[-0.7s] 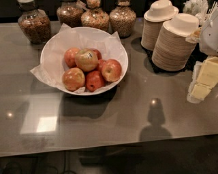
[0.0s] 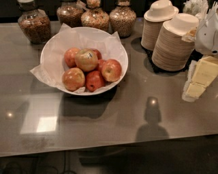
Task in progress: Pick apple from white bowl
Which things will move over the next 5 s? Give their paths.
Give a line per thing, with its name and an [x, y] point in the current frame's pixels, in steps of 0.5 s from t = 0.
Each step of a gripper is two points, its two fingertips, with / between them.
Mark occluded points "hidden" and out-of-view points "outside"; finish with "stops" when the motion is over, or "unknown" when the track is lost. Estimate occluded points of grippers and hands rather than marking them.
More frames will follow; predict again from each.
robot gripper with yellow fingers: [188, 99]/[183, 39] [175, 94]/[169, 35] [162, 89]/[155, 31] [150, 88]/[147, 33] [131, 84]/[130, 33] [122, 78]/[121, 40] [114, 73]/[115, 43] [112, 75]/[113, 47] [110, 77]/[111, 51] [108, 79]/[109, 55] [107, 82]/[108, 58]

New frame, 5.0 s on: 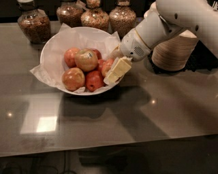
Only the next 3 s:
red-yellow apple: [112, 70] [111, 70] [110, 68] [109, 65] [107, 62] [100, 48] [89, 36]
robot gripper with yellow fingers: [107, 82]/[108, 58] [108, 82]/[109, 59] [108, 80]/[109, 58] [106, 78]/[108, 55] [105, 75]/[107, 52] [99, 64]/[99, 36] [90, 54]/[84, 20]

